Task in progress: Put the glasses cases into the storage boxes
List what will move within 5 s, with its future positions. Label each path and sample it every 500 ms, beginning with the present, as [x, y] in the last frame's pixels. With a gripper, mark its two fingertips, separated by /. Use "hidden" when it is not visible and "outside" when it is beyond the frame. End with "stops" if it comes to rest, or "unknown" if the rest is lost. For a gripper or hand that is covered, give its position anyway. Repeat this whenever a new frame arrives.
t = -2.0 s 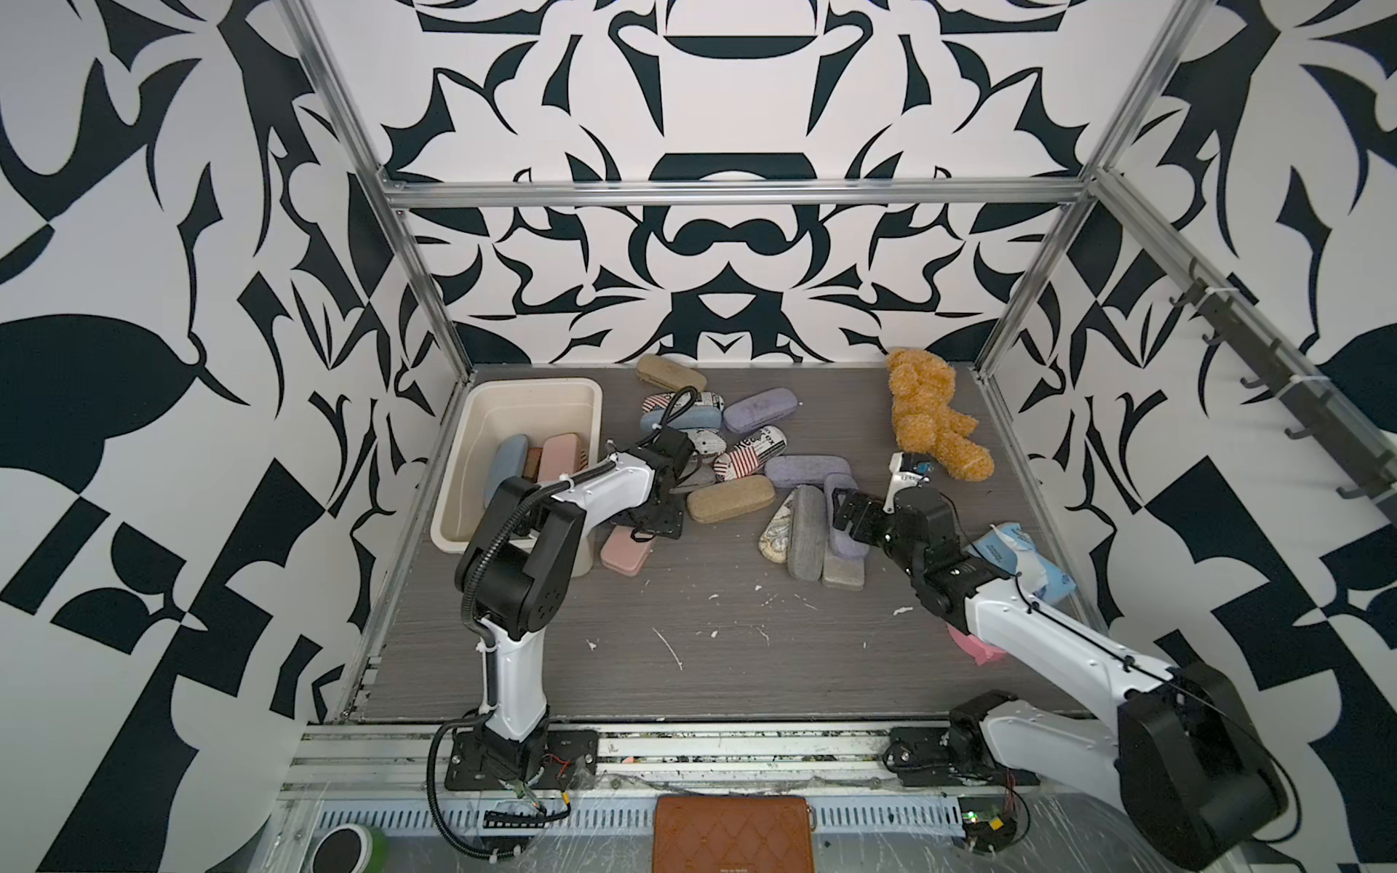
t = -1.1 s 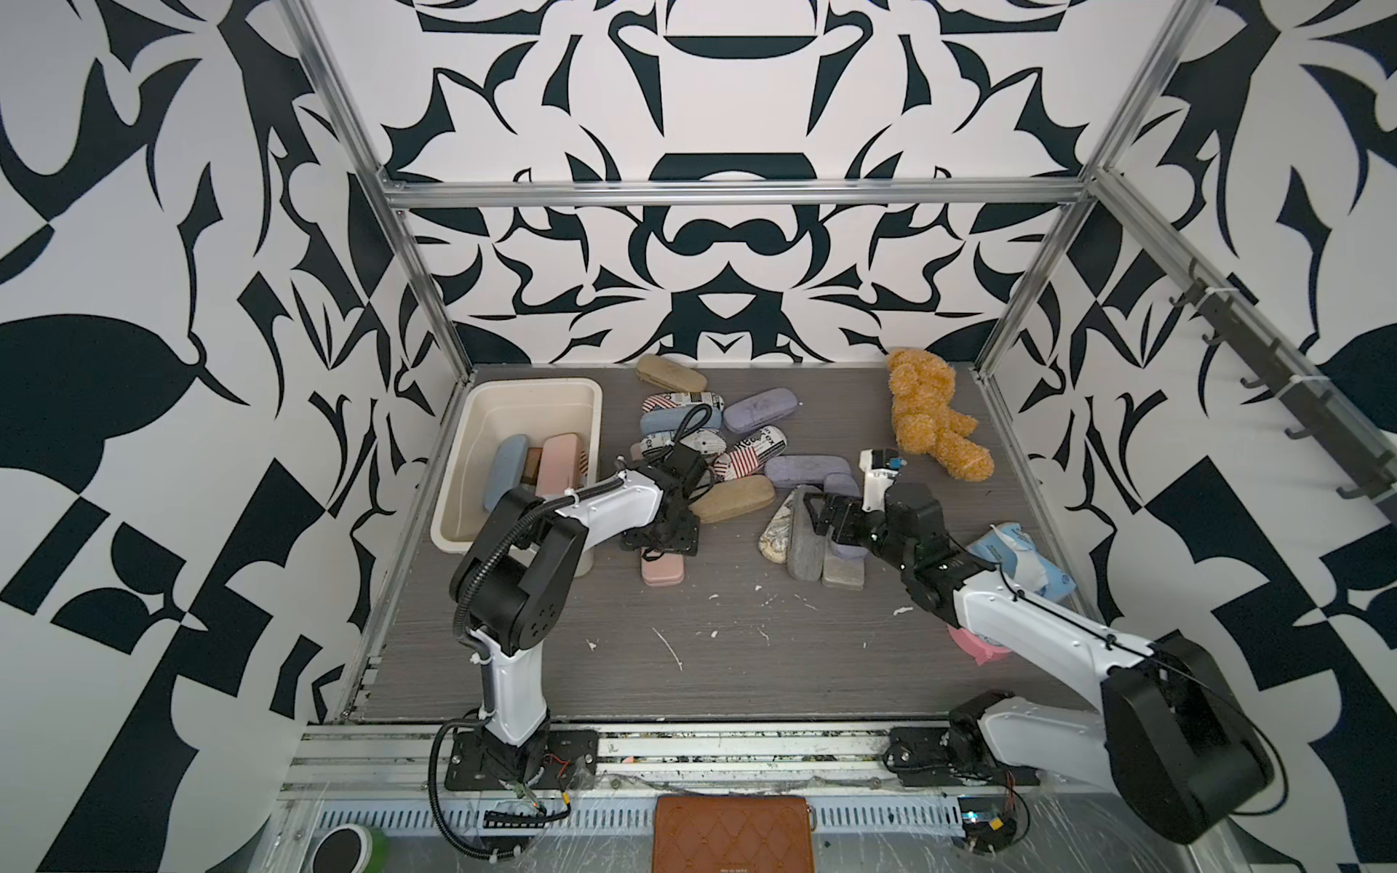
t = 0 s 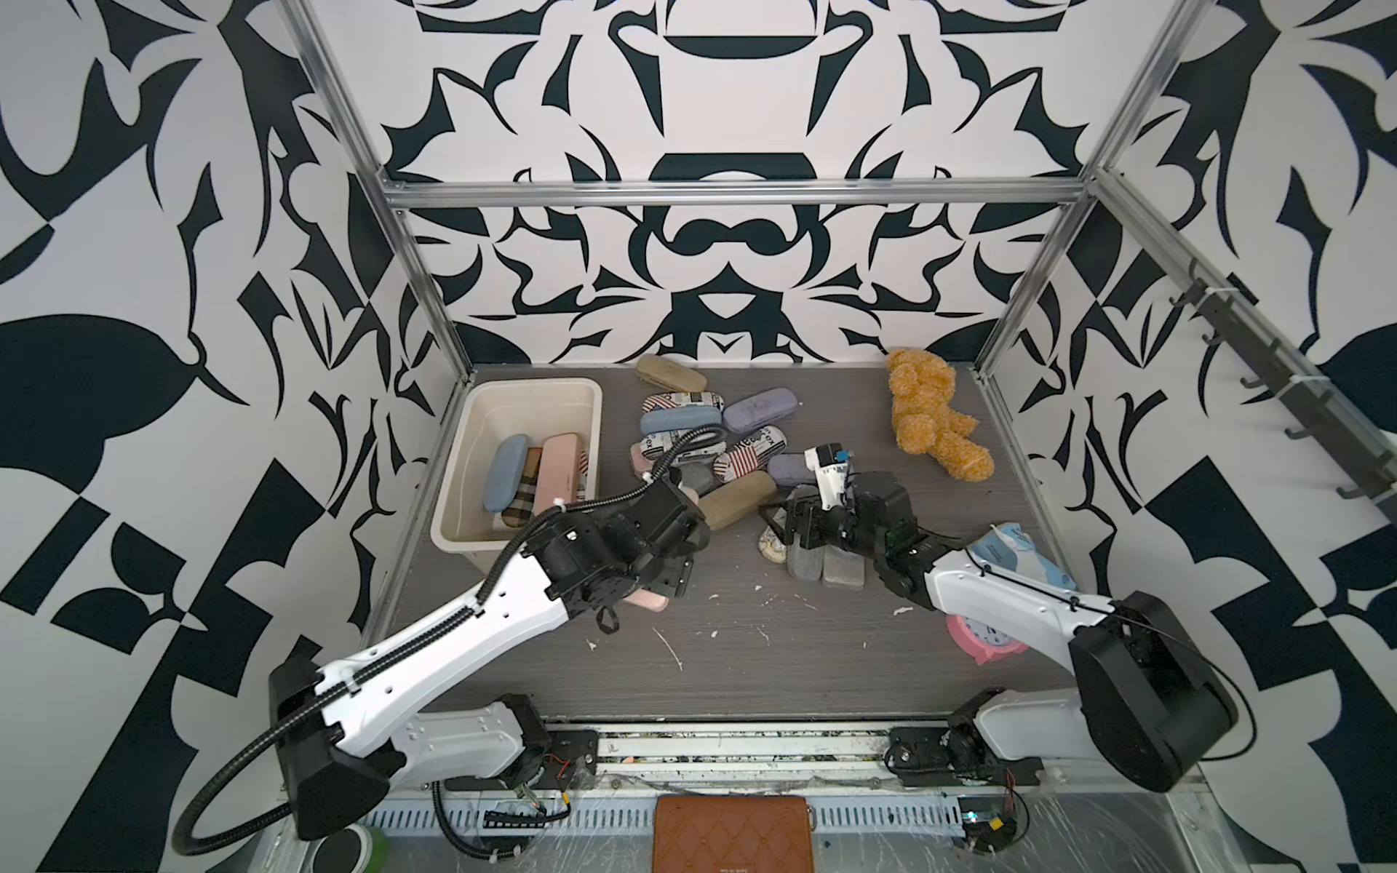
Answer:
pink glasses case: [659, 576] [559, 485] [554, 482] [557, 500] stops
tan fabric glasses case: [736, 502] [736, 502] [736, 502] [736, 502] [736, 502] [736, 502] [736, 502] [736, 502] [738, 504] [740, 506] [738, 474]
robot's left gripper: [637, 542]/[684, 558] [551, 428]/[601, 433] [529, 448]/[571, 447] [537, 503]/[579, 498] [531, 510]/[589, 503] [607, 433]/[671, 442] [708, 489]/[755, 504] [705, 483]/[753, 503] [712, 513]/[755, 530] [722, 508]/[754, 520] [714, 475]/[750, 487]
robot's right gripper: [761, 511]/[789, 503] [764, 506]/[793, 499] [765, 505]/[795, 497] [765, 504]/[795, 497] [765, 504]/[795, 497] [774, 500]/[805, 494] [824, 486]/[855, 490] stops

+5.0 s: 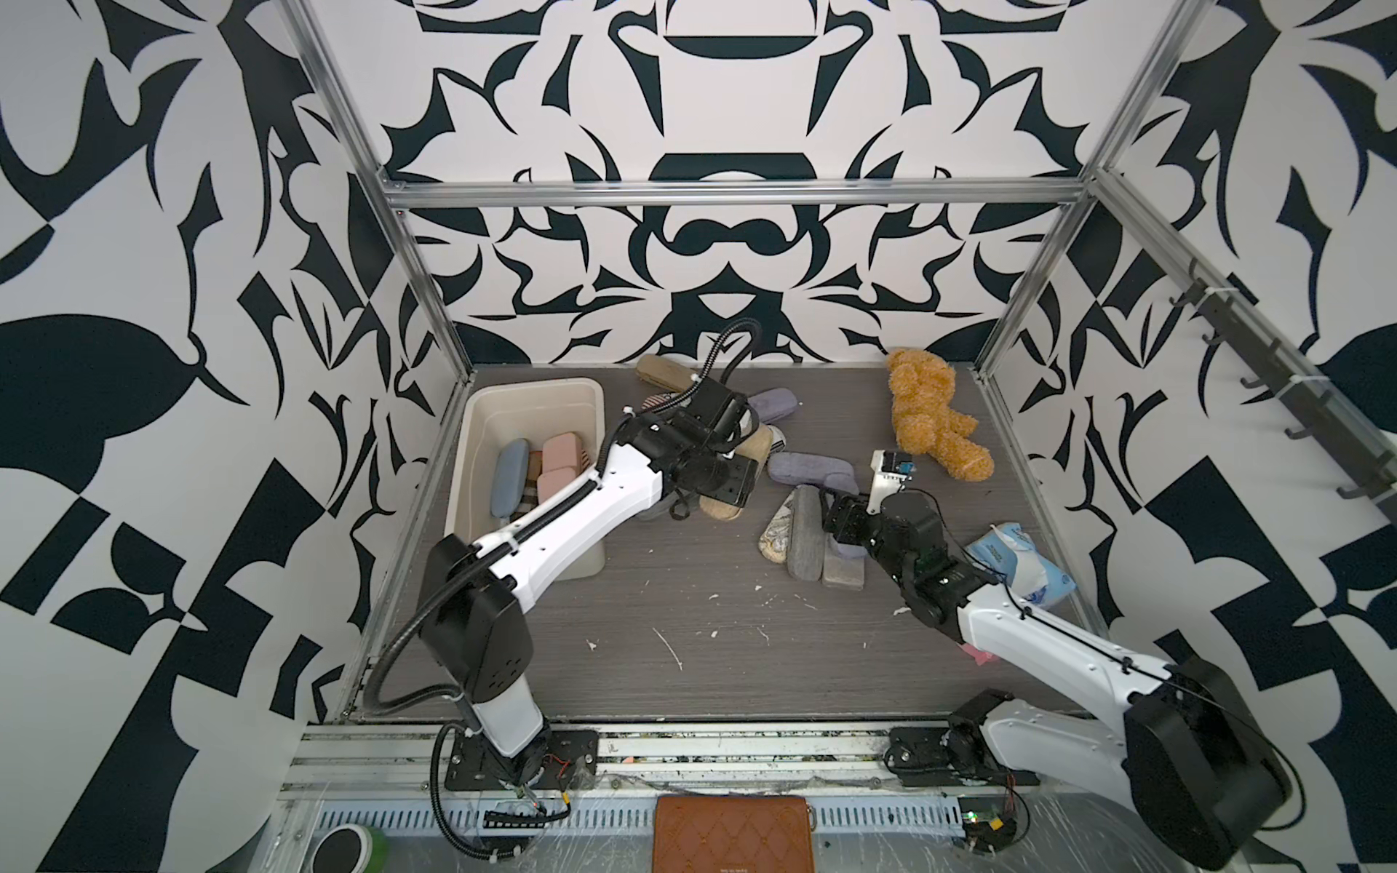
tan fabric glasses case: [738, 474] [585, 485] [522, 504] [522, 512] [522, 513] hidden hidden [522, 513] stops
gray fabric glasses case: [670, 491] [670, 491] [670, 491] [670, 491] [670, 491] [670, 491] [670, 491] [670, 491] [672, 493] [679, 502] [700, 508]
robot's left gripper: [714, 475]/[750, 487] [528, 451]/[572, 447] [510, 515]/[550, 509] [500, 495]/[561, 483] [524, 434]/[583, 417] [618, 417]/[675, 410] [689, 456]/[746, 464] [688, 487]/[742, 496] [650, 480]/[701, 489] [663, 493]/[711, 503] [670, 508]/[720, 520]

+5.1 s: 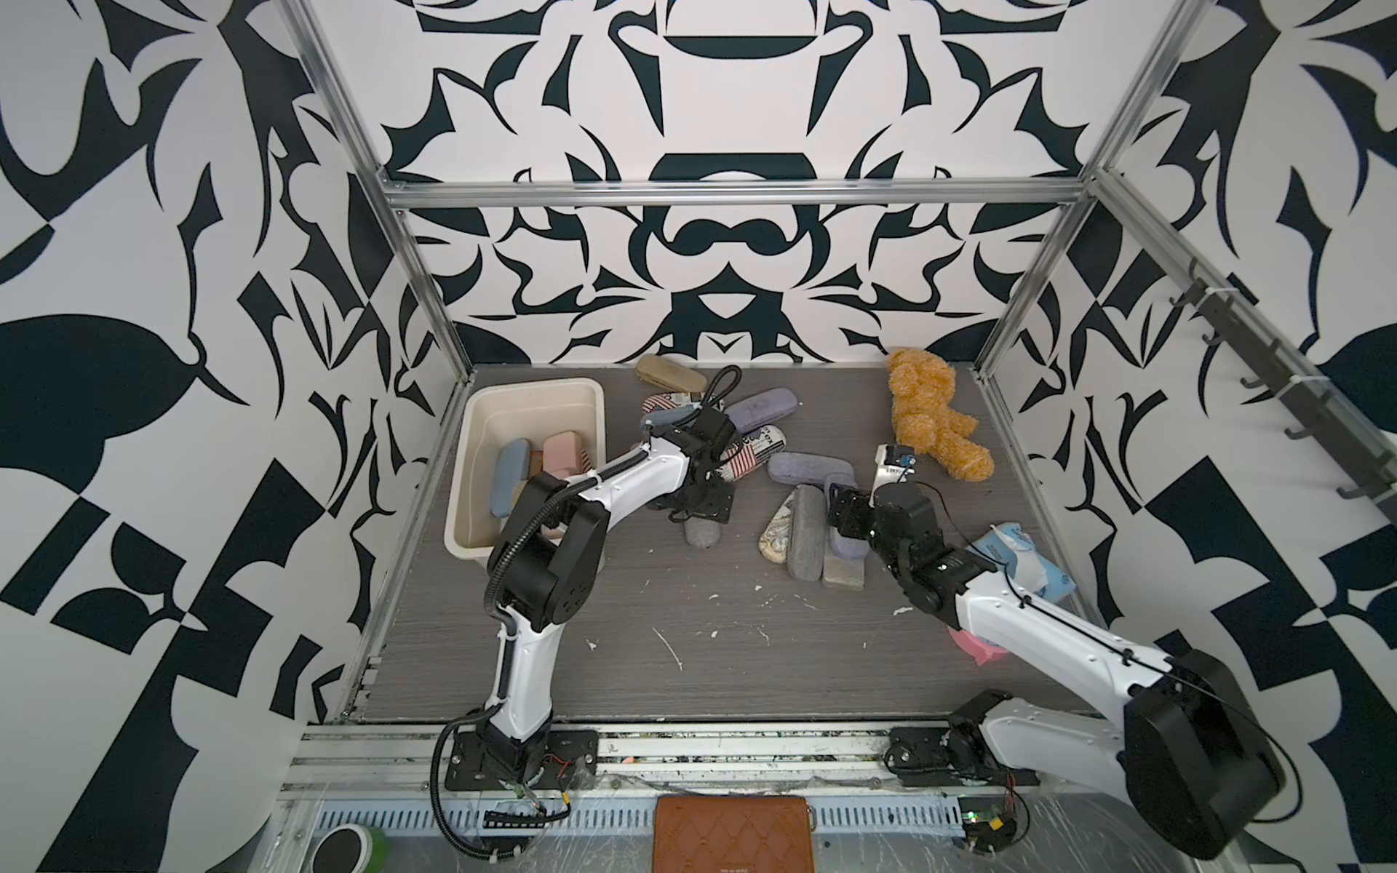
gray fabric glasses case: [705, 509] [701, 506] [696, 506] [697, 517] [693, 532] [713, 546] stops
robot's left gripper: [670, 504]/[720, 514] [676, 512]/[723, 520] [679, 521]/[714, 527] [673, 469]/[716, 476] [661, 508]/[715, 518] [680, 520]/[731, 529] [693, 533]/[745, 549] [696, 551]/[748, 571] [686, 530]/[739, 542] [695, 508]/[748, 508] [675, 543]/[729, 551]

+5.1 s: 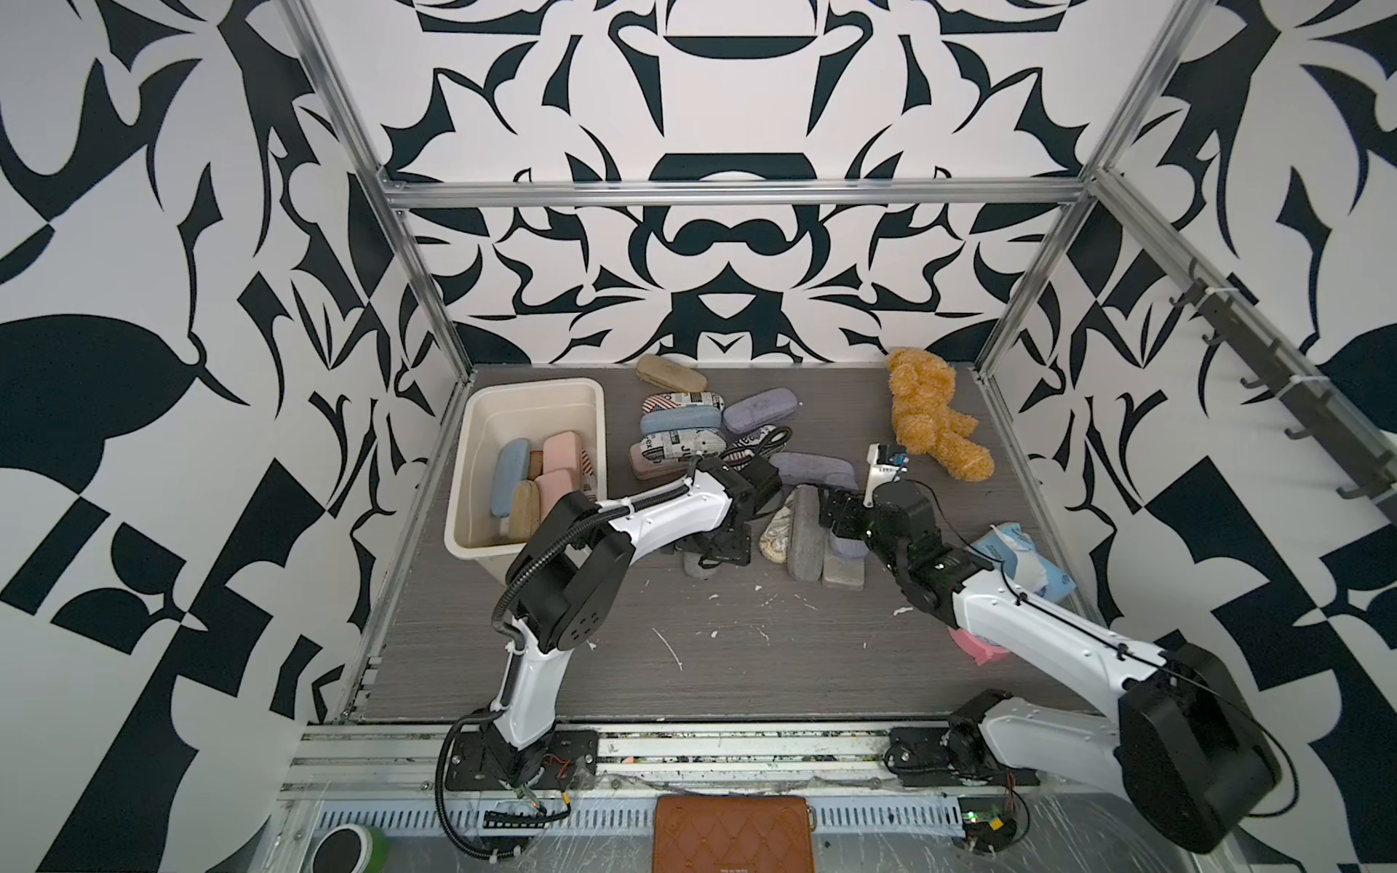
gray fabric glasses case: [714, 541] [707, 539] [701, 535] [708, 504] [613, 467] [576, 454] [596, 448] stops
robot's left gripper: [673, 545]/[726, 554] [676, 527]/[730, 535] [684, 536]/[721, 541] [687, 501]/[725, 506] [537, 433]/[579, 428] [553, 440]/[594, 436] [560, 411]/[619, 409] [681, 496]/[738, 501] [719, 532]/[771, 536] [717, 523]/[769, 528] [750, 510]/[790, 503]
robot's right gripper: [820, 487]/[860, 492] [820, 487]/[861, 492] [822, 487]/[860, 491] [823, 488]/[860, 493] [823, 488]/[860, 493] [823, 489]/[860, 493] [825, 489]/[860, 494] [829, 496]/[865, 498] [828, 523]/[868, 524] [830, 537]/[862, 537] [809, 537]/[841, 530]

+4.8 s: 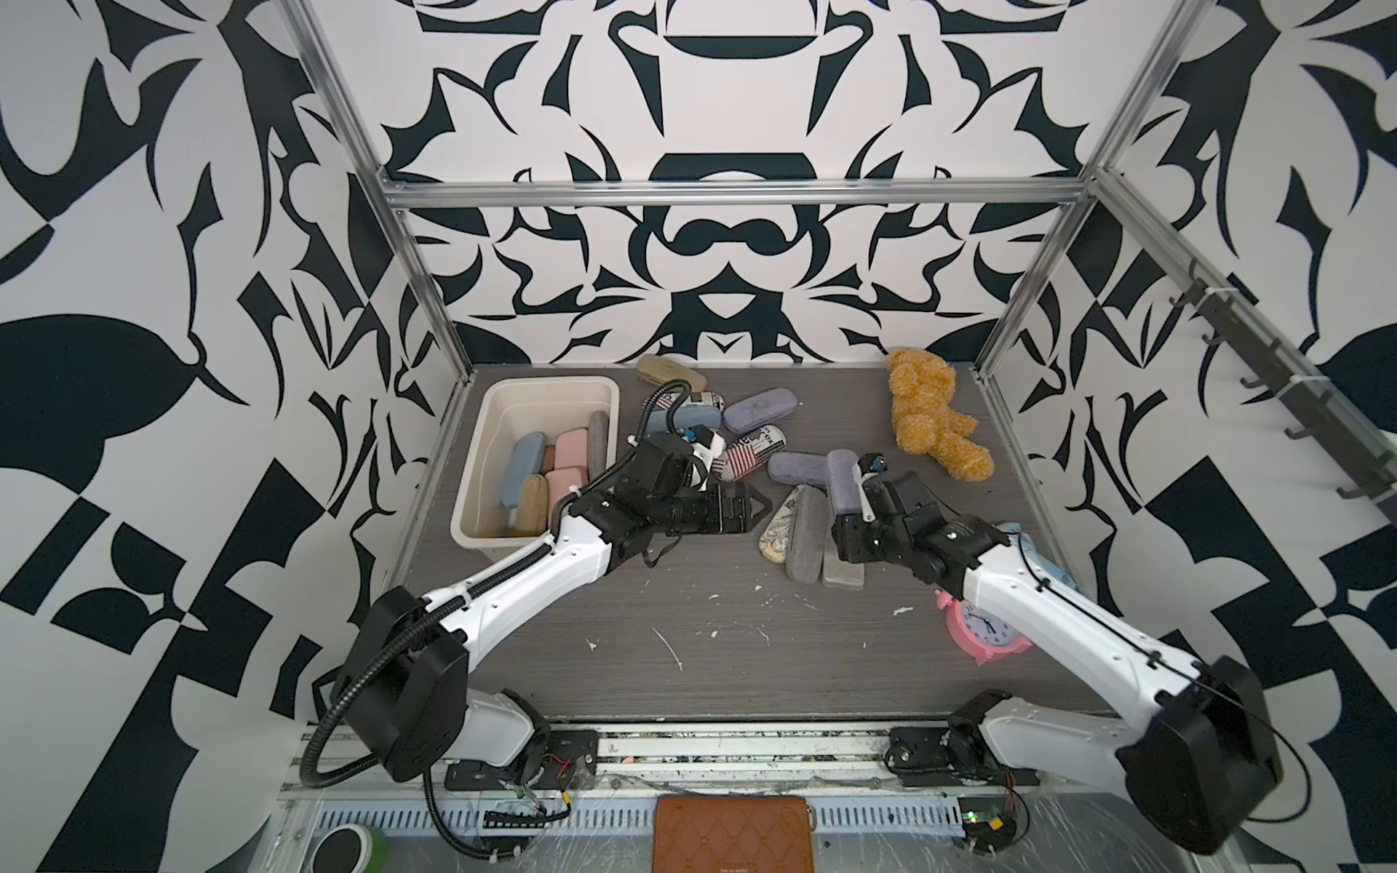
lavender glasses case: [845, 493] [806, 509] [774, 480] [667, 414] [541, 421] [530, 436] hidden hidden [502, 456] stops
robot's left gripper: [728, 512]/[773, 508] [777, 494]/[813, 485] [799, 487]/[810, 482] [652, 354]/[669, 348] [520, 419]/[542, 418] [493, 431]/[524, 437] [487, 393]/[547, 401] [605, 452]/[660, 443] [657, 480]/[691, 471] [670, 483]/[698, 476] [684, 489]/[709, 480]
robot's right gripper: [829, 530]/[862, 527] [786, 540]/[817, 531] [775, 537]/[806, 528] [787, 532]/[822, 521] [763, 522]/[796, 510] [775, 519]/[805, 510] [787, 514]/[820, 507] [820, 528]/[859, 527] [794, 530]/[831, 528] [787, 508]/[813, 510] [780, 507]/[808, 508]

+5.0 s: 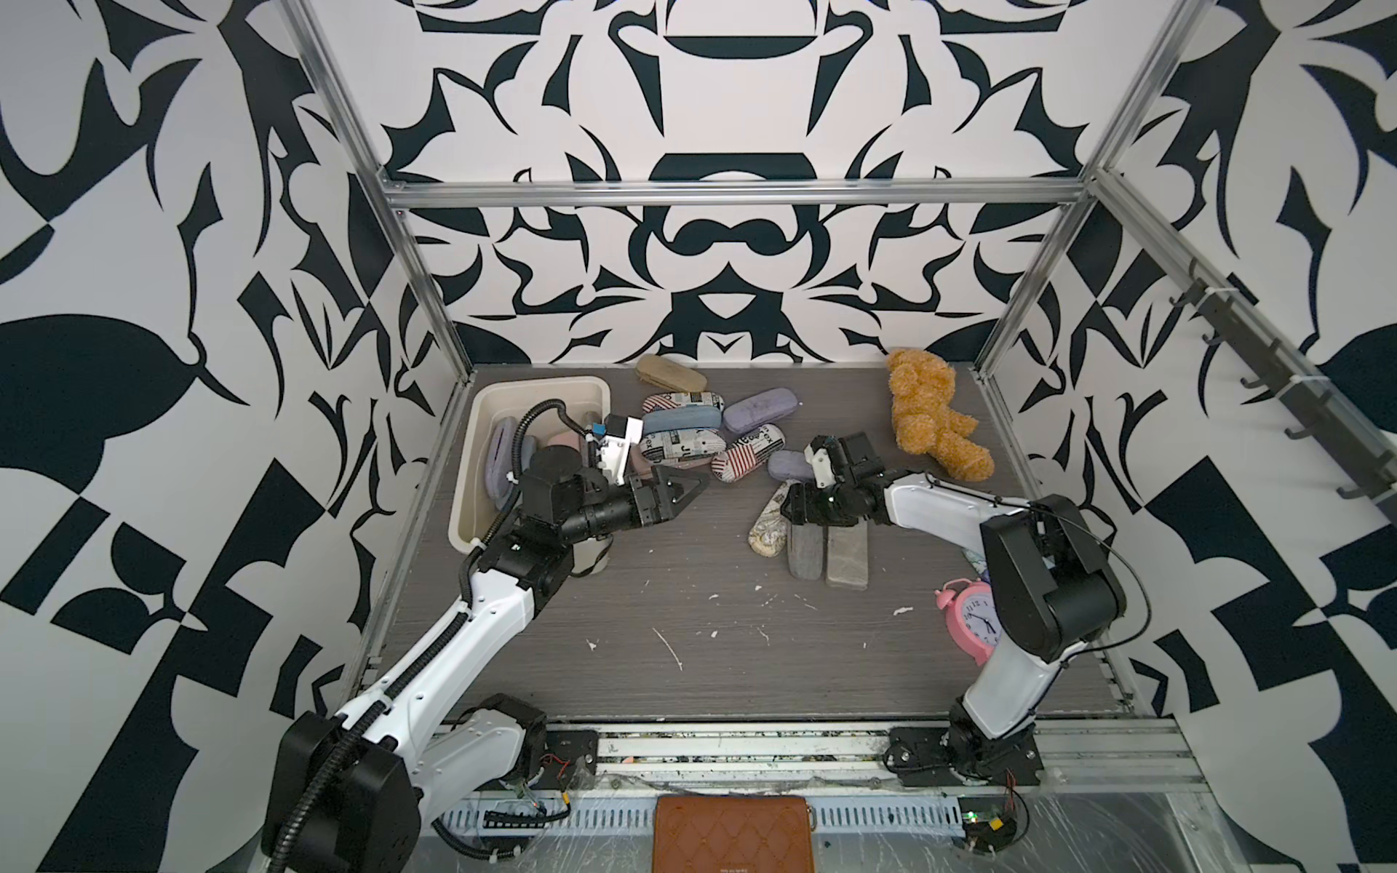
gray fabric glasses case: [808, 533] [819, 517] [812, 509] [816, 502] [721, 477] [625, 452] [546, 433] [535, 441] [528, 450] stops
robot's left gripper: [683, 489]/[709, 480] [714, 506]/[742, 501] [779, 520]/[820, 528] [798, 516]/[823, 522] [779, 513]/[792, 515] [579, 410]/[595, 406] [522, 453]/[539, 454] [487, 450]/[536, 459] [516, 439]/[576, 423] [628, 504]/[663, 495] [666, 519]/[695, 508]
robot's right gripper: [780, 507]/[809, 508] [796, 480]/[821, 483] [793, 467]/[820, 475] [799, 462]/[826, 471] [806, 433]/[843, 442] [835, 461]/[876, 467] [831, 461]/[869, 467] [836, 464]/[874, 470] [830, 490]/[872, 493] [827, 516]/[873, 513] [823, 523]/[857, 524]

